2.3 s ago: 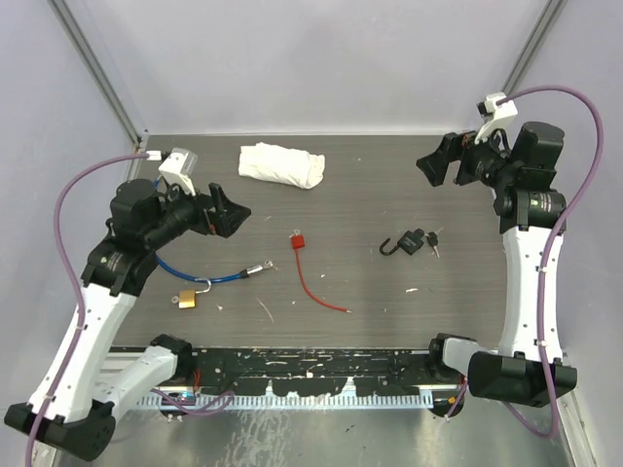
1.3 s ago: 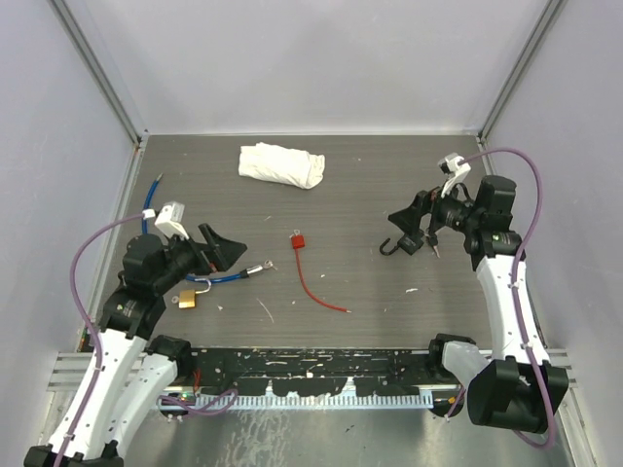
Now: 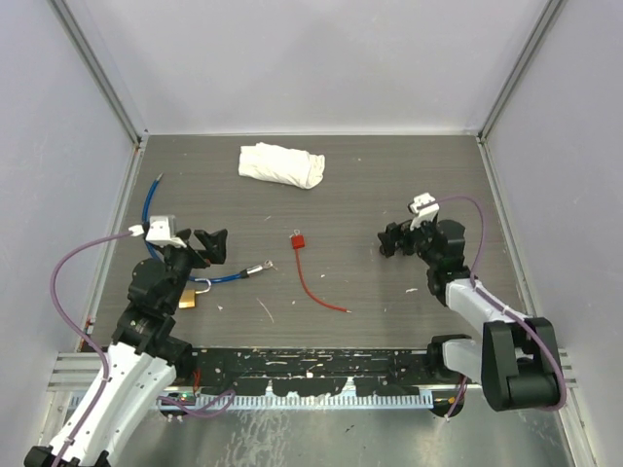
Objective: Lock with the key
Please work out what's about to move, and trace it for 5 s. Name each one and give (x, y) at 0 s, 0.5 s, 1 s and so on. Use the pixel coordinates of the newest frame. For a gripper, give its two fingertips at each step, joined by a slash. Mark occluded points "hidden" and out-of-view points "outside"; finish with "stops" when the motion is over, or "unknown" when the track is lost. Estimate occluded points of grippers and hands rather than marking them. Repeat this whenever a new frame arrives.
robot's left gripper: (190, 229)/(224, 228) (188, 228)/(223, 227) (197, 230)/(231, 231) (201, 233)/(234, 233) (201, 236)/(234, 235) (202, 237)/(235, 236) (206, 238)/(237, 236) (204, 240)/(236, 237) (213, 233)/(244, 230) (230, 256)/(252, 252) (233, 261)/(258, 267)
robot's right gripper: (381, 233)/(409, 221) (392, 237)/(422, 230) (396, 233)/(426, 228) (396, 233)/(426, 228) (396, 233)/(426, 228) (396, 233)/(426, 228) (396, 233)/(426, 228) (396, 233)/(426, 228) (393, 194)/(423, 179) (368, 220)/(385, 205) (367, 234)/(381, 217)

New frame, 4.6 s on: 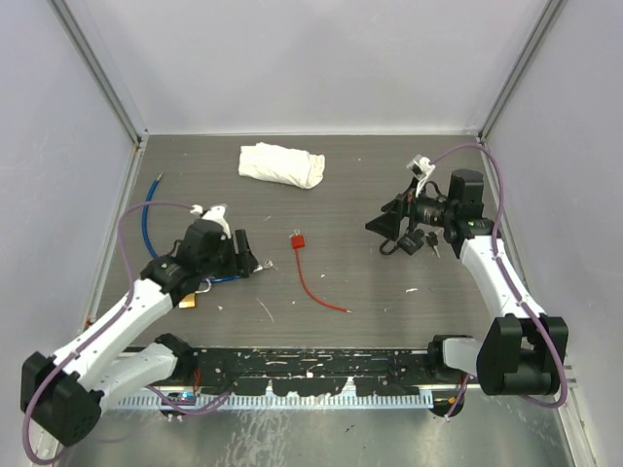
red cable padlock with key: (307, 278) (307, 278) (307, 278) (307, 278) (307, 278) (307, 278) (307, 278) (305, 273) (304, 267) (304, 263) (310, 264)
robot's left gripper: (232, 263)/(255, 261) (234, 251)/(260, 264) (238, 257)/(260, 279) (265, 247)/(291, 246) (275, 255)/(299, 249) (291, 251)/(304, 249) (294, 252)/(301, 251) (296, 251)/(298, 250) (298, 231)/(299, 232) (309, 235)/(310, 236) (317, 236)/(318, 237)
robot's right gripper: (367, 224)/(382, 209) (367, 236)/(381, 217) (367, 237)/(381, 218) (367, 237)/(380, 218) (367, 237)/(380, 218) (367, 236)/(380, 218) (367, 236)/(380, 218) (367, 237)/(380, 218) (361, 242)/(371, 227) (343, 240)/(350, 225) (333, 235)/(341, 231)

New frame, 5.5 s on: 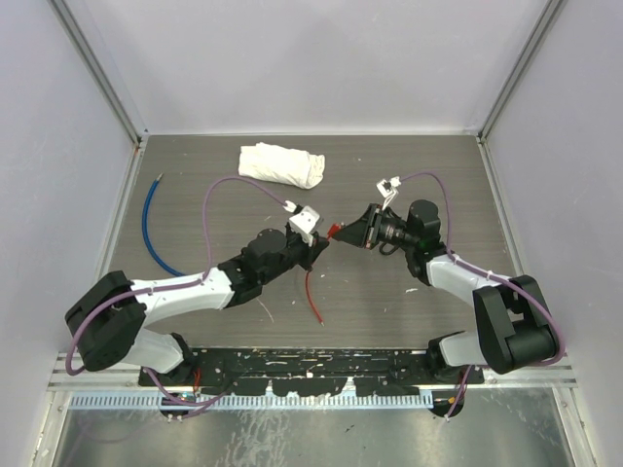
robot's left gripper: (327, 240)/(328, 241) (308, 233)/(332, 253) (309, 247)/(323, 266) (330, 257)/(335, 265) (336, 256)/(339, 260) (339, 258)/(340, 259) (339, 259)/(339, 260) (339, 259)/(339, 260) (336, 260)/(337, 261) (321, 251)/(322, 253) (324, 248)/(324, 250)
robot's right gripper: (334, 233)/(336, 232) (335, 232)/(337, 231) (337, 242)/(337, 238) (338, 246)/(337, 241) (338, 247)/(337, 242) (337, 247)/(337, 242) (337, 248)/(337, 242) (337, 248)/(337, 243) (337, 249)/(336, 243) (354, 251)/(354, 221) (354, 243)/(339, 200)

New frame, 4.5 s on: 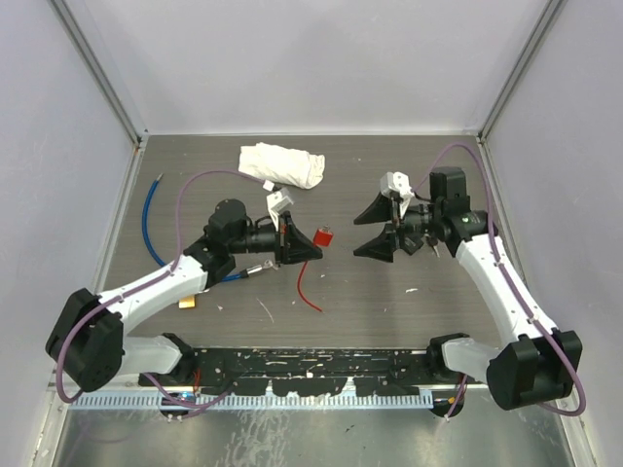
red cable padlock with key: (310, 262) (311, 258) (312, 265) (312, 267) (311, 269) (316, 263) (325, 252) (331, 243) (323, 250) (320, 254) (320, 259)
robot's left gripper: (321, 252)/(322, 253) (324, 248)/(324, 250) (326, 257)/(326, 258) (327, 260)/(326, 261) (327, 261)/(326, 262) (327, 250)/(323, 266) (288, 241)/(298, 271) (306, 239)/(323, 271) (328, 220)/(345, 242) (342, 227)/(349, 237) (346, 231)/(349, 235)
robot's right gripper: (354, 251)/(354, 222) (354, 243)/(340, 200) (341, 260)/(319, 225) (338, 257)/(322, 232) (335, 255)/(324, 239) (336, 260)/(327, 245) (339, 262)/(337, 247) (346, 233)/(352, 229) (342, 234)/(347, 233) stops

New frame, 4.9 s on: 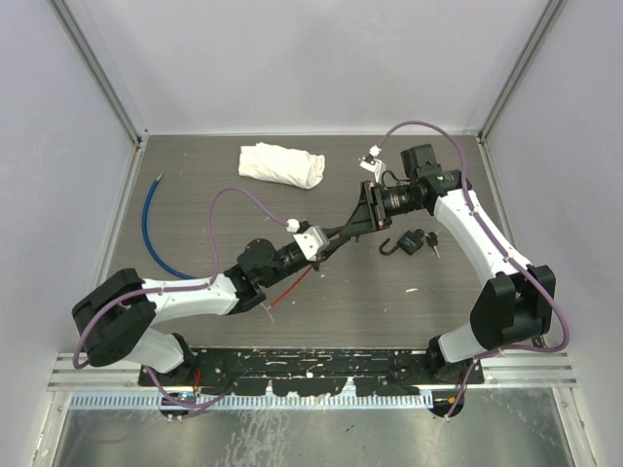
red cable padlock with key: (321, 258) (307, 266) (298, 273) (295, 276) (294, 276) (295, 275) (294, 275) (291, 273) (289, 271) (286, 270) (298, 285)
robot's left gripper: (346, 231)/(349, 235) (333, 238)/(336, 242) (322, 250)/(325, 255) (319, 255)/(321, 261) (323, 253)/(326, 258) (325, 252)/(327, 257) (324, 254)/(326, 260) (322, 253)/(324, 258) (320, 252)/(321, 258) (316, 252)/(318, 258) (327, 264)/(329, 269)
robot's right gripper: (341, 235)/(346, 234) (351, 231)/(359, 225) (358, 242)/(360, 215) (356, 238)/(362, 225) (341, 246)/(345, 244) (338, 249)/(339, 249) (336, 254)/(337, 254) (335, 254)/(335, 254) (334, 255)/(334, 255) (340, 243)/(343, 252) (360, 261)/(357, 226)

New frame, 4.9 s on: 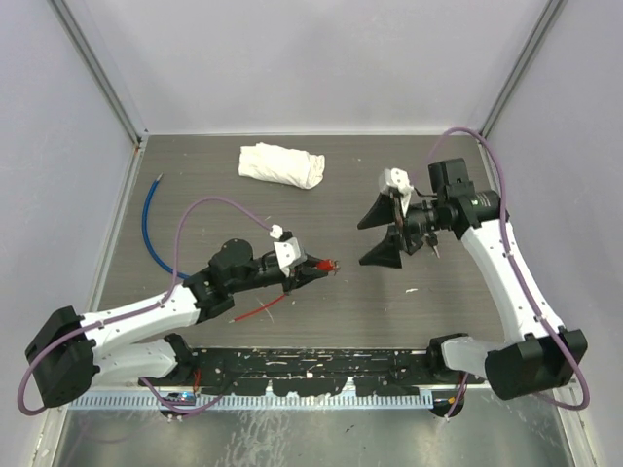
red cable padlock with key: (297, 285) (306, 285) (306, 283) (306, 283) (308, 284) (310, 284) (310, 285) (311, 283) (322, 267) (332, 252) (340, 235)
robot's left gripper: (325, 264)/(327, 269) (337, 262)/(339, 267) (338, 259)/(339, 265) (337, 257)/(340, 265) (336, 255)/(340, 265) (339, 261)/(340, 266) (339, 261)/(340, 266) (338, 261)/(340, 266) (338, 262)/(340, 267) (310, 247)/(325, 274) (267, 260)/(281, 262)
robot's right gripper: (359, 259)/(357, 226) (345, 267)/(340, 240) (339, 262)/(336, 249) (338, 261)/(336, 254) (339, 262)/(337, 254) (339, 262)/(338, 254) (340, 264)/(337, 252) (339, 265)/(337, 255) (339, 265)/(337, 256) (352, 247)/(352, 239) (365, 215)/(367, 208)

